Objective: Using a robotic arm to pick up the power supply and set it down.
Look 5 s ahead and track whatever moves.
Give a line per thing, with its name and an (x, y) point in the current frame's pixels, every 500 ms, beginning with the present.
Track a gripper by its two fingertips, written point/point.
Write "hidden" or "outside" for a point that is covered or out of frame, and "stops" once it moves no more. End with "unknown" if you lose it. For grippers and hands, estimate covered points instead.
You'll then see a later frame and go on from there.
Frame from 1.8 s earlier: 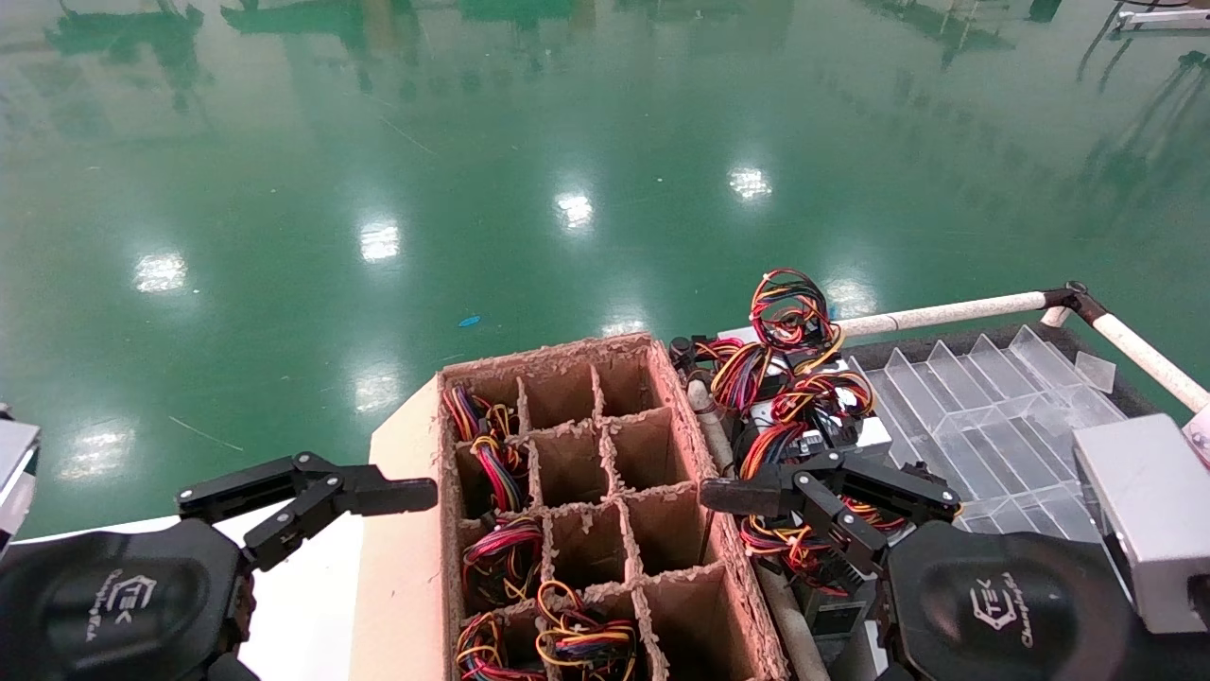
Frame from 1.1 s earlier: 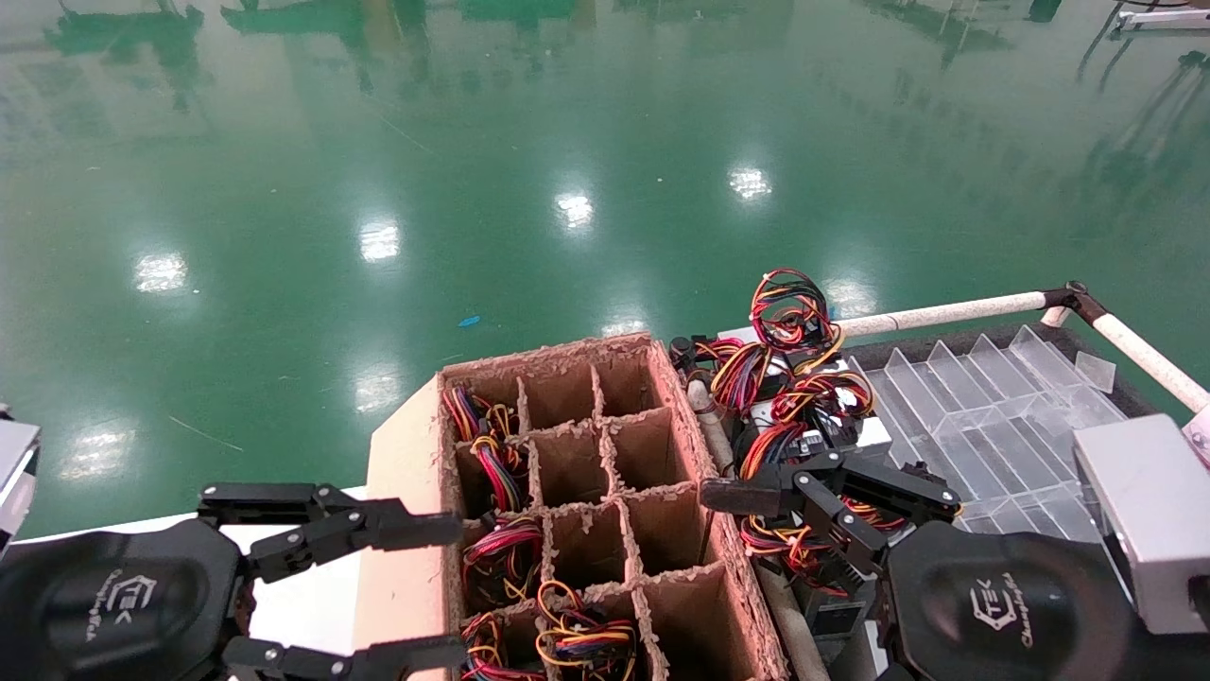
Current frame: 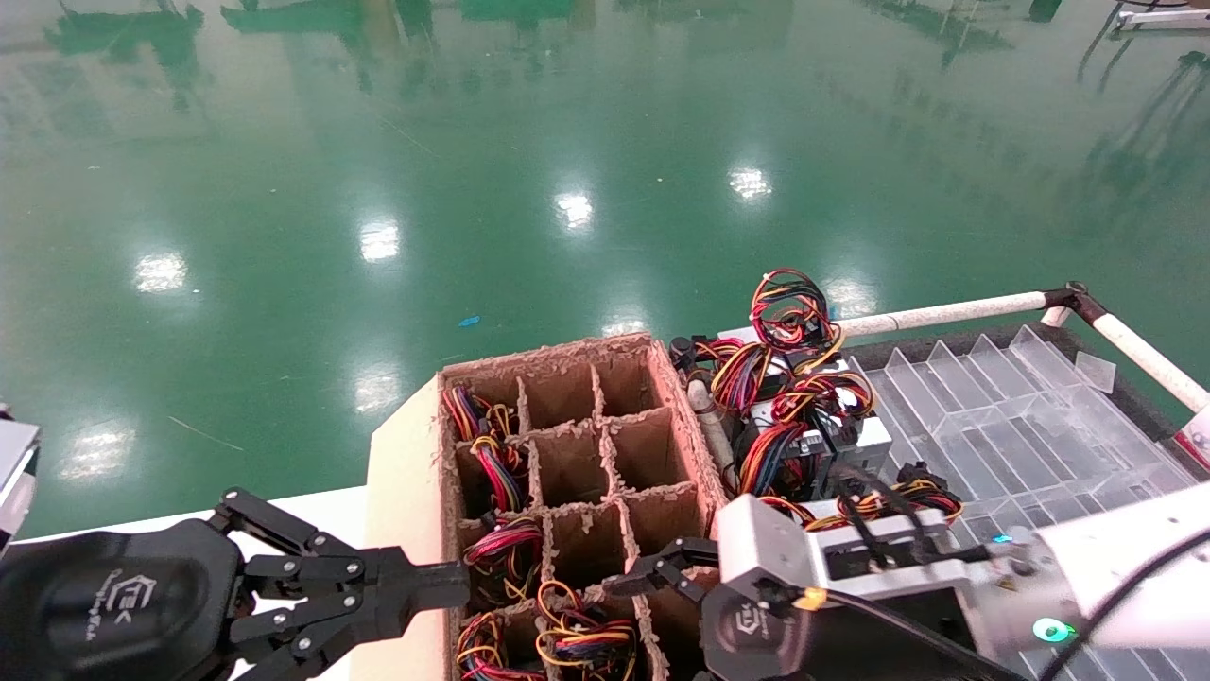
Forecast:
gray power supply with colored cables: (590, 647) (590, 647) (590, 647) (590, 647) (593, 635) (598, 562) (785, 460) (992, 384) (1076, 433) (1058, 499) (1040, 566)
left gripper: (467, 573)/(469, 596) (467, 573)/(469, 596) (465, 549)/(471, 622) (449, 511)/(453, 671) (436, 494)/(436, 679) stops
right gripper: (603, 585)/(609, 679) (577, 577)/(586, 679) (567, 598)/(577, 675) (572, 625)/(577, 652) (565, 598)/(568, 612) (585, 443)/(594, 470) (806, 292)/(812, 325) (1048, 192)/(1049, 227) (1141, 267)/(1147, 296) (1109, 352)/(1114, 378) (1077, 437)/(1080, 460)

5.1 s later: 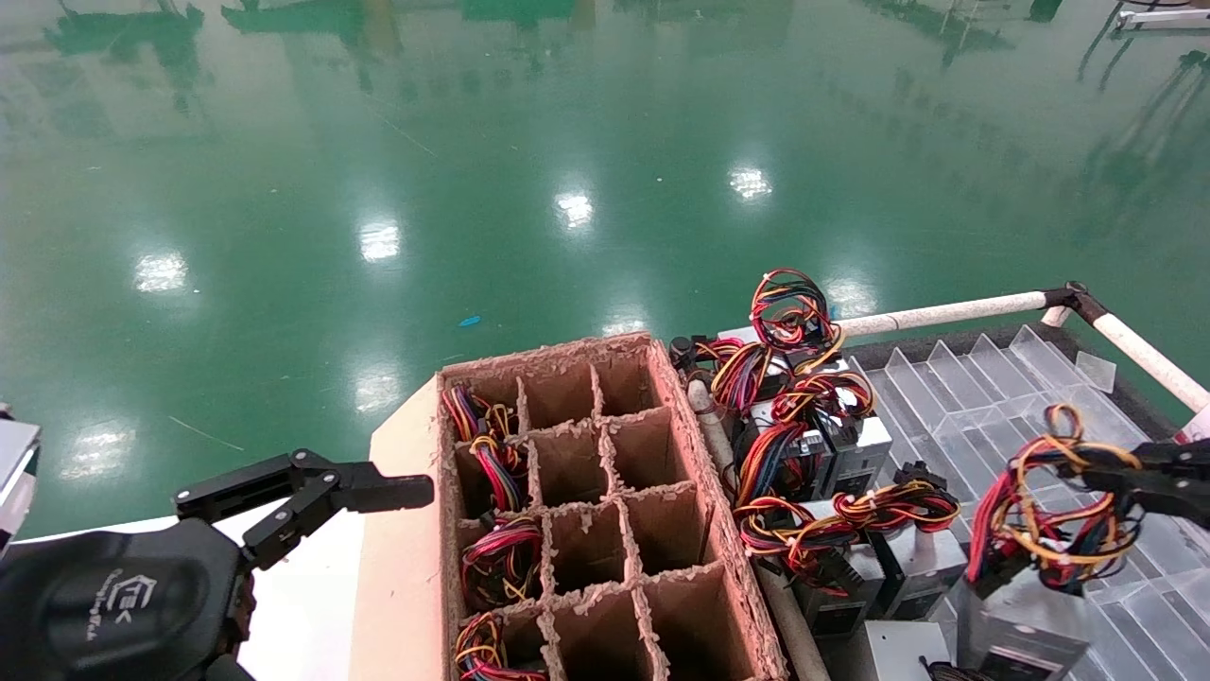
gray power supply with colored cables: (1036, 579) (998, 588) (1036, 630) (1060, 641) (1075, 650) (1072, 660) (1098, 648) (1080, 638) (1040, 635) (1023, 632) (1006, 630)
right gripper: (1070, 454)/(1074, 477) (1023, 498)/(1028, 518) (1080, 560)/(1089, 583) (1154, 590)/(1161, 613) (1204, 616)/(1207, 640) outside (1178, 586)/(1185, 611) (1117, 581)/(1124, 602) (1051, 573)/(1057, 595) (1036, 566)/(1043, 597) (1021, 560)/(1028, 600)

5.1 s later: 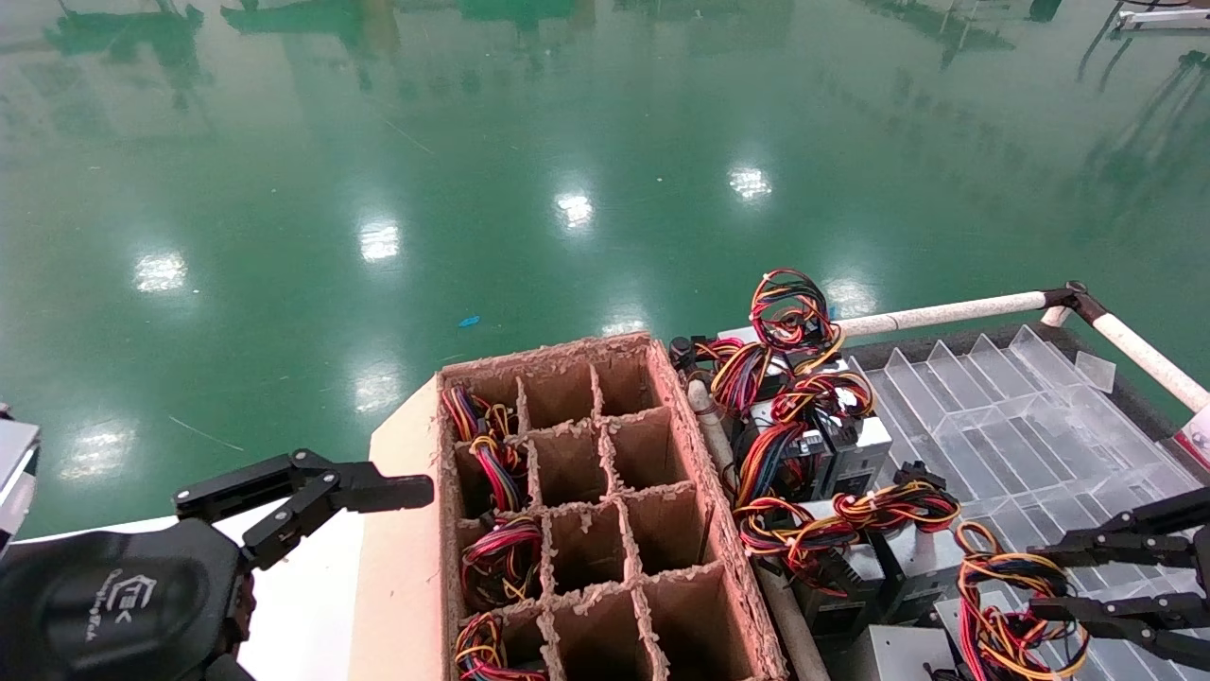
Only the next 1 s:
gray power supply with colored cables: (1000, 630) (949, 619) (949, 619)
right gripper: (1023, 554)/(1028, 605) (1011, 450)/(1008, 560) (902, 454)/(904, 602)

